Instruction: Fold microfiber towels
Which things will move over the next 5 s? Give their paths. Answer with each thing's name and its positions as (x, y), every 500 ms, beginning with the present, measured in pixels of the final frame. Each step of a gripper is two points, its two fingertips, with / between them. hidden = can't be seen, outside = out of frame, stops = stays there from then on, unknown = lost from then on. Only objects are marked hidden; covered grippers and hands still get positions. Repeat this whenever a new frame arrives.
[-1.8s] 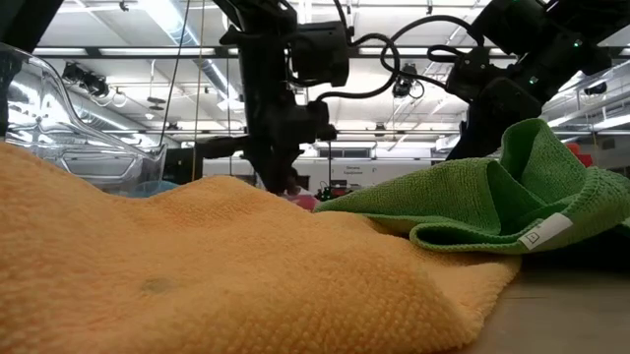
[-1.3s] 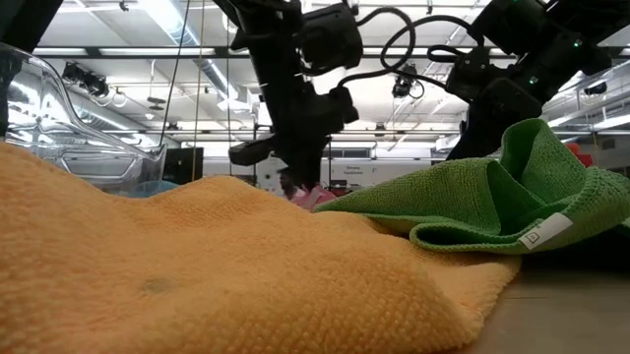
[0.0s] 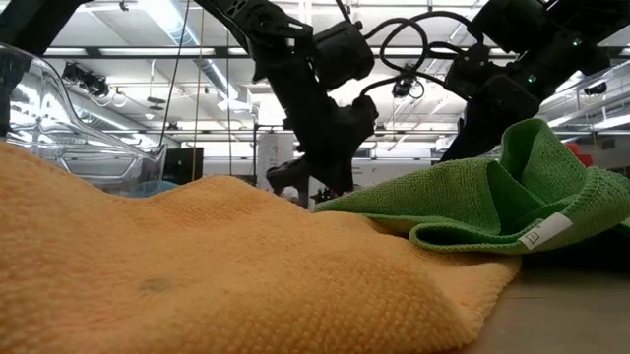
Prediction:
robot's left gripper: (352, 198)/(351, 199) (353, 209)/(349, 212) (361, 191)/(346, 207) (341, 197)/(332, 203) (319, 224)/(312, 228) (342, 191)/(336, 197) (390, 162)/(385, 168) (411, 168)/(409, 173) (414, 187)/(419, 195) (394, 216)/(402, 229) (401, 210)/(410, 215)
robot's right gripper: (440, 167)/(439, 169) (440, 166)/(438, 168) (441, 167)/(439, 169) (438, 165)/(437, 167) (438, 164)/(436, 167) (423, 169)/(422, 170) (453, 188)/(451, 189) (477, 174)/(476, 176) (470, 166)/(470, 169) (461, 159)/(460, 162) (460, 159)/(460, 161)

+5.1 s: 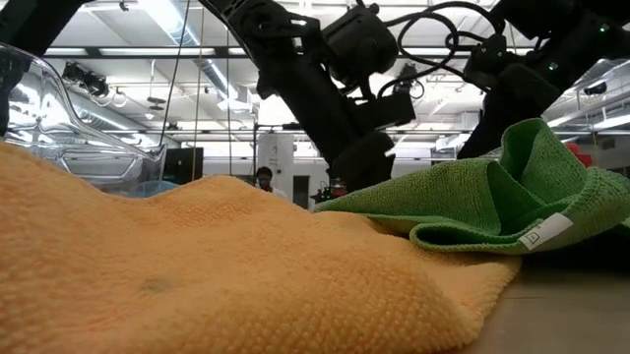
robot's left gripper: (397, 215)/(405, 222) (395, 233)/(400, 247) (385, 231)/(385, 231) (384, 214)/(384, 214) (362, 224)/(362, 224) (362, 222)/(362, 222) (363, 222)/(363, 222) (361, 224)/(361, 225) (357, 224)/(357, 226) (367, 221)/(367, 222) (350, 222)/(351, 223)
robot's right gripper: (460, 159)/(460, 161) (459, 157)/(459, 160) (459, 155)/(458, 158) (412, 152)/(409, 152) (378, 165)/(373, 166) (341, 207)/(334, 208) (329, 223)/(325, 222) (338, 211)/(333, 212) (357, 233)/(349, 231) (341, 221)/(335, 219) (375, 204)/(367, 205)

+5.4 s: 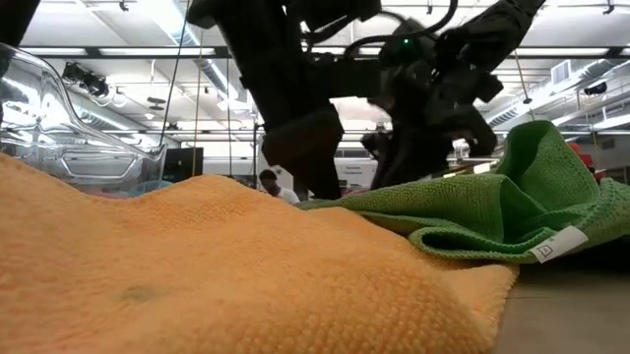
pink microfiber towel: hidden (339, 203) (339, 203) (338, 202) (333, 200) (332, 199) (337, 200) (344, 198) (350, 195) (361, 190) (364, 186)
green microfiber towel: (502, 204) (502, 204) (498, 205) (496, 205) (495, 206) (496, 206) (497, 206) (500, 206) (504, 208) (509, 210) (512, 212)
robot's left gripper: (338, 206)/(338, 206) (333, 193)/(334, 194) (333, 192)/(335, 193) (333, 191)/(334, 191) (334, 177)/(335, 178) (330, 174)/(331, 175) (299, 152)/(302, 157) (255, 185)/(255, 191) (243, 190)/(243, 191) (273, 194)/(272, 195) (305, 206)/(305, 207)
robot's right gripper: (378, 192)/(370, 192) (369, 176)/(350, 166) (369, 216)/(352, 192) (367, 220)/(352, 194) (362, 221)/(350, 196) (358, 227)/(353, 216) (369, 235)/(366, 230) (365, 217)/(362, 213) (374, 213)/(370, 209) (397, 206)/(392, 202) (391, 199)/(386, 197)

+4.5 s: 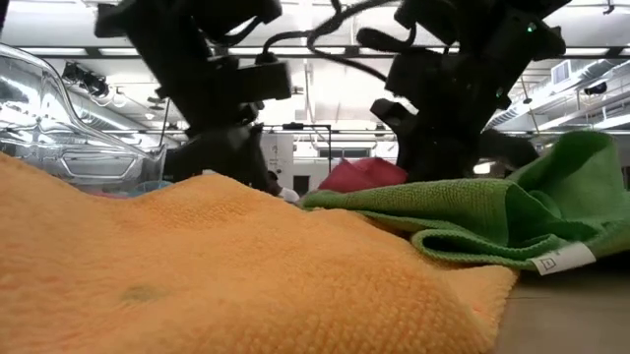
pink microfiber towel: (361, 190) (364, 186) (356, 185) (345, 193) (336, 198) (336, 198) (335, 199) (335, 196) stops
robot's left gripper: (273, 194)/(272, 195) (305, 206)/(305, 207) (308, 210)/(308, 211) (302, 214)/(303, 216) (298, 217)/(298, 219) (297, 218)/(297, 219) stops
robot's right gripper: (397, 206)/(392, 202) (391, 199)/(386, 197) (357, 182)/(352, 181) (343, 205)/(339, 203) (324, 214)/(320, 212) (326, 217)/(322, 215) (329, 219)/(318, 213) (319, 199)/(306, 193) (320, 186)/(306, 185) (309, 197)/(300, 196) (307, 184)/(299, 186)

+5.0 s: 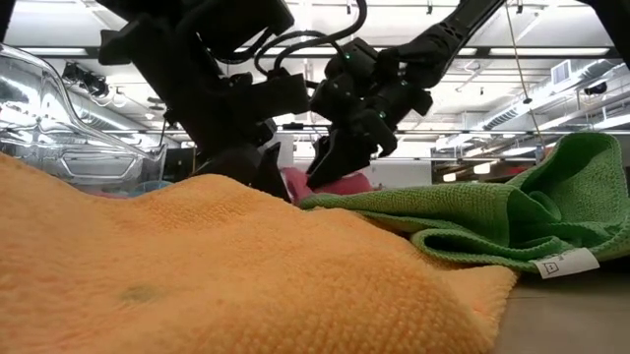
pink microfiber towel: (330, 197) (332, 200) (327, 202) (322, 206) (318, 210) (314, 210) (318, 207) (324, 205) (323, 209) hidden hidden
robot's left gripper: (293, 219)/(293, 220) (292, 211)/(292, 213) (289, 197)/(288, 198) (316, 180)/(317, 182) (321, 188)/(326, 192) (274, 217)/(277, 226) (274, 217)/(277, 226) stops
robot's right gripper: (307, 184)/(299, 186) (313, 183)/(303, 187) (310, 212)/(301, 212) (311, 212)/(304, 213) (312, 213)/(305, 215) (314, 213)/(307, 216) (323, 187)/(317, 188) (329, 168)/(314, 166) (326, 191)/(318, 178) (323, 217)/(316, 206) (306, 156)/(303, 159)

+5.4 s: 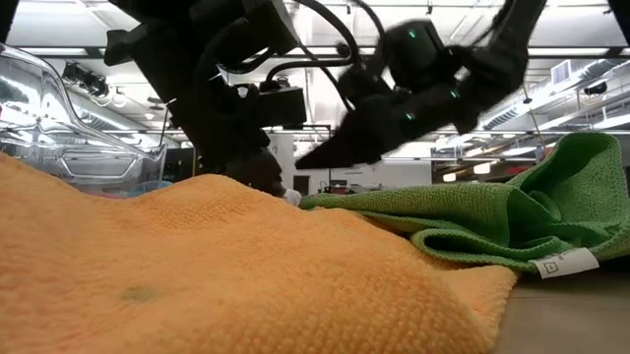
pink microfiber towel: hidden hidden hidden hidden hidden hidden hidden (289, 204) (295, 195) (303, 184) (309, 175)
robot's left gripper: (279, 217)/(282, 223) (278, 220)/(280, 226) (280, 173)/(277, 180) (283, 203)/(264, 233) (289, 210)/(265, 246) (289, 222)/(265, 249) (278, 240)/(274, 244) (272, 221)/(271, 222) (287, 198)/(286, 199) (296, 174)/(294, 175) (297, 165)/(296, 166)
robot's right gripper: (298, 167)/(298, 170) (315, 226)/(319, 224) (322, 233)/(327, 232) (324, 236)/(329, 236) (324, 236)/(329, 236) (323, 234)/(327, 235) (322, 232)/(326, 234) (320, 180)/(320, 175) (322, 185)/(314, 168) (331, 215)/(324, 194) (331, 211)/(329, 206)

